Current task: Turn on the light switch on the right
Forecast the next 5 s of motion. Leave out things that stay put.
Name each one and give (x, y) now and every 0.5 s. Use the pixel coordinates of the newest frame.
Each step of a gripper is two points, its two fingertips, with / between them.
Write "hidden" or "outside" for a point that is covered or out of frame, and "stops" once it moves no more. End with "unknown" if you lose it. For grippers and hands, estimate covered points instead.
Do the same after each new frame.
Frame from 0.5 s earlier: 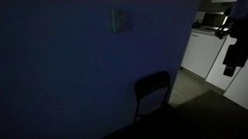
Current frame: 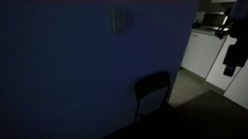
gripper: (238, 66)/(228, 75) (236, 57)/(233, 71) (219, 41)/(224, 55) (214, 38)/(219, 52) (197, 32)/(203, 45) (167, 31)/(175, 42) (160, 35)/(167, 45) (156, 32)/(163, 42) (151, 26)/(157, 37) (149, 30)/(155, 41) (146, 27)/(152, 37)

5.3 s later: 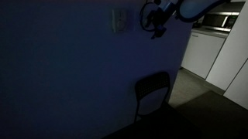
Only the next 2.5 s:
gripper: (147, 27)/(152, 38) (147, 25)/(153, 36) (148, 20)/(154, 31) (148, 20)/(155, 31) (151, 20)/(159, 31) (155, 24)/(164, 34)

